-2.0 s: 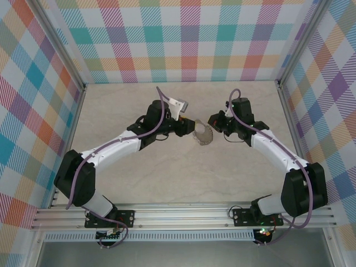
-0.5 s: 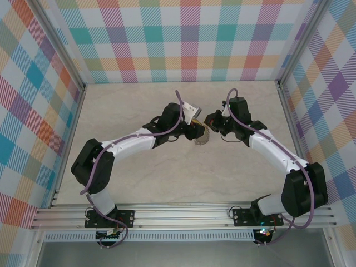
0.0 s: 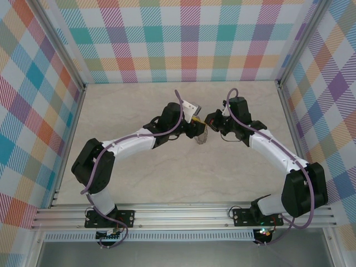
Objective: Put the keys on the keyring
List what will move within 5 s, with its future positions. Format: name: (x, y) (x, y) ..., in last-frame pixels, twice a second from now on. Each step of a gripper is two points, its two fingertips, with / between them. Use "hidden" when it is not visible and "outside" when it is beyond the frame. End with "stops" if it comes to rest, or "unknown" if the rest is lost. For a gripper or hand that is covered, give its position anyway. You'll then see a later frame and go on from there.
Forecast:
large metal keyring with small rings: (201, 131) (202, 129) (204, 130) (205, 132) (206, 131) (207, 127) (207, 129) (208, 131) (207, 130) (207, 124) (209, 119)
key with pink tag: hidden hidden hidden hidden (211, 129) (213, 124) (213, 124) (214, 124) (213, 123) (214, 119) (216, 115)
robot's left gripper: (200, 122)/(206, 126) (203, 123)/(205, 124) (204, 124)/(204, 124) (206, 127)/(206, 127) (205, 120)/(205, 121) (205, 117)/(205, 117) (206, 117)/(206, 117) (206, 118)/(206, 118) (206, 117)/(206, 117) (198, 105)/(202, 111) (186, 91)/(194, 97)
robot's right gripper: (204, 121)/(204, 121) (204, 120)/(204, 120) (204, 119)/(204, 119) (215, 96)/(220, 102) (218, 108)/(222, 110) (213, 108)/(215, 107) (213, 112)/(214, 110) (211, 114)/(211, 111) (210, 114)/(210, 114) (212, 109)/(212, 109) (217, 102)/(217, 102)

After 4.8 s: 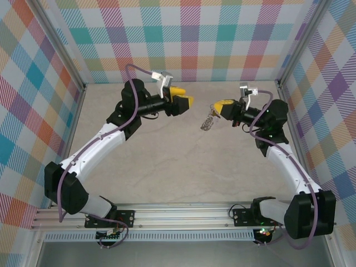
large metal keyring with small rings: (209, 118) (208, 121) (208, 124) (208, 127) stops
key with pink tag: (216, 114) (215, 117) (214, 120) (214, 122) (213, 123) (213, 123) (212, 124) (212, 124) (214, 121) (214, 120) (214, 116)
robot's left gripper: (185, 92)/(193, 99) (195, 97)/(202, 103) (199, 98)/(203, 106) (204, 107)/(205, 113) (205, 109)/(206, 116) (206, 111)/(207, 117) (207, 116)/(207, 116) stops
robot's right gripper: (215, 105)/(215, 105) (216, 103)/(216, 103) (214, 110)/(214, 110) (212, 112)/(212, 111) (209, 113)/(209, 113) (208, 113)/(208, 113) (208, 113)/(208, 113) (213, 115)/(214, 109) (213, 128)/(218, 122) (212, 128)/(217, 123) (216, 116)/(217, 115)

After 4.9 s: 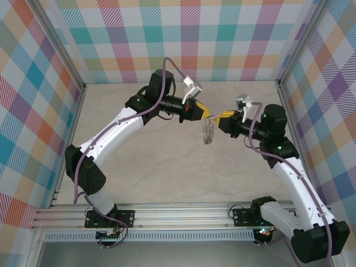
large metal keyring with small rings: (208, 129) (207, 125) (203, 116) (205, 119) (208, 120) (206, 121) (207, 125) (207, 129) (206, 132) (206, 134) (207, 129)
key with pink tag: (215, 116) (211, 114) (211, 114) (210, 112) (210, 114) (213, 116) (212, 121) (212, 125) (213, 129) (212, 132) (210, 131)
robot's left gripper: (209, 114)/(209, 114) (208, 111)/(208, 111) (206, 106)/(206, 106) (207, 105)/(207, 105) (208, 106)/(208, 106) (208, 108)/(208, 108) (208, 115)/(208, 115) (208, 117)/(209, 117) (208, 122)/(208, 122) (208, 123)/(208, 124) (209, 119)/(209, 119)
robot's right gripper: (215, 118)/(217, 115) (220, 112)/(227, 108) (214, 111)/(220, 113) (208, 113)/(214, 115) (211, 111)/(216, 112) (217, 109)/(220, 110) (214, 120)/(220, 119) (212, 120)/(218, 121) (215, 122)/(219, 121) (212, 127)/(212, 124) (211, 129)/(211, 128)

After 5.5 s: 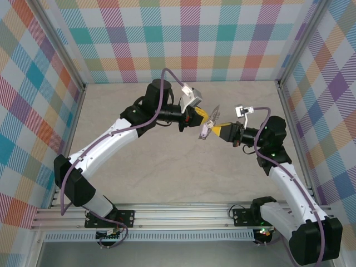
large metal keyring with small rings: (210, 122) (202, 122) (202, 126) (202, 123) (202, 125) (204, 128) (203, 126) (203, 125) (204, 125) (206, 128) (207, 131)
key with pink tag: (207, 129) (212, 125) (206, 123) (206, 123) (204, 121) (204, 122) (203, 120) (206, 120) (209, 120) (210, 122) (209, 125)
robot's left gripper: (207, 118)/(207, 118) (203, 115)/(203, 115) (203, 114)/(203, 114) (202, 112)/(202, 112) (202, 112)/(202, 112) (203, 112)/(203, 112) (203, 111)/(203, 112) (204, 112)/(204, 112) (202, 106)/(205, 112) (195, 103)/(202, 112) (199, 101)/(203, 112)
robot's right gripper: (213, 128)/(213, 128) (218, 124)/(218, 124) (220, 122)/(220, 121) (222, 117)/(224, 116) (213, 111)/(215, 110) (207, 110)/(209, 109) (205, 112)/(207, 110) (205, 111)/(205, 111) (208, 110)/(208, 110) (211, 112)/(211, 111) (210, 118)/(210, 118)

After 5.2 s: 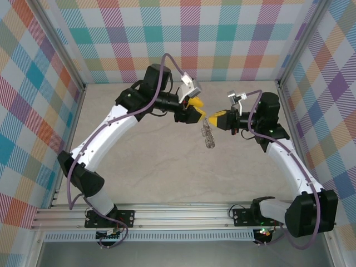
large metal keyring with small rings: (208, 133) (207, 134) (206, 135) (207, 134) (207, 135) (208, 131) (211, 123) (214, 121) (213, 113) stops
key with pink tag: (209, 127) (209, 128) (210, 129) (210, 129) (208, 128) (209, 124) (211, 118) (214, 116) (215, 110) stops
robot's left gripper: (202, 105)/(204, 115) (203, 116)/(205, 123) (205, 115)/(206, 122) (207, 117)/(207, 121) (208, 120)/(208, 122) (211, 117)/(211, 117) (213, 112)/(213, 112) (214, 107)/(214, 107) (213, 102)/(213, 102) (212, 103)/(212, 103) (213, 100)/(213, 100)
robot's right gripper: (210, 119)/(210, 119) (210, 119)/(210, 119) (210, 120)/(210, 120) (210, 120)/(210, 120) (210, 120)/(210, 120) (212, 116)/(212, 115) (213, 110)/(216, 106) (210, 130)/(212, 123) (195, 127)/(200, 125) (209, 115)/(216, 114) (209, 110)/(217, 109)

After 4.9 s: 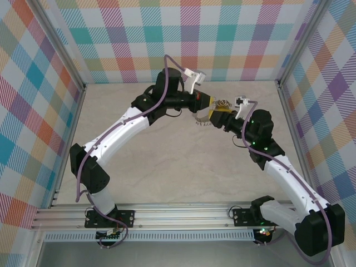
large metal keyring with small rings: (211, 112) (212, 112) (213, 113) (214, 113) (214, 113) (214, 114) (216, 115) (217, 116) (220, 112) (219, 106) (218, 101)
key with pink tag: (215, 108) (216, 108) (218, 107) (220, 107) hidden hidden hidden hidden (219, 101) (219, 102) (220, 105)
robot's left gripper: (213, 100)/(213, 100) (216, 101)/(216, 101) (216, 100)/(216, 100) (217, 97)/(218, 98) (205, 94)/(215, 97) (189, 105)/(200, 111) (198, 111)/(207, 119) (205, 107)/(214, 115) (213, 113)/(213, 113) (209, 109)/(209, 109) (206, 105)/(206, 105)
robot's right gripper: (210, 111)/(217, 110) (210, 108)/(215, 108) (211, 108)/(211, 108) (211, 111)/(211, 111) (213, 105)/(213, 105) (214, 105)/(214, 105) (213, 104)/(213, 105) (213, 104)/(213, 104) (213, 104)/(213, 104) (214, 107)/(214, 107) (213, 109)/(213, 109)

